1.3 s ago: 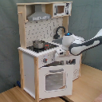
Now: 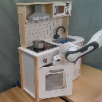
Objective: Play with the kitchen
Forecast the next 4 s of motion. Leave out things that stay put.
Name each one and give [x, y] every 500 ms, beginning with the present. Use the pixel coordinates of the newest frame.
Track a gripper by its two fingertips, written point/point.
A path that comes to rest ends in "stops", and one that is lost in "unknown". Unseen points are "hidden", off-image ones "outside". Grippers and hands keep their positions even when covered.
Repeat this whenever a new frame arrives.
white oven door with window: [56, 82] [56, 82] [56, 82] [57, 83] [57, 84] [57, 87] stops
gripper: [58, 71]/[66, 70] [60, 71]/[64, 71] [62, 71]/[62, 71] [61, 74]/[61, 74] [62, 76]/[62, 76] [63, 78]/[63, 78] [63, 78]/[63, 78] [58, 76]/[68, 78] [59, 74]/[68, 75]

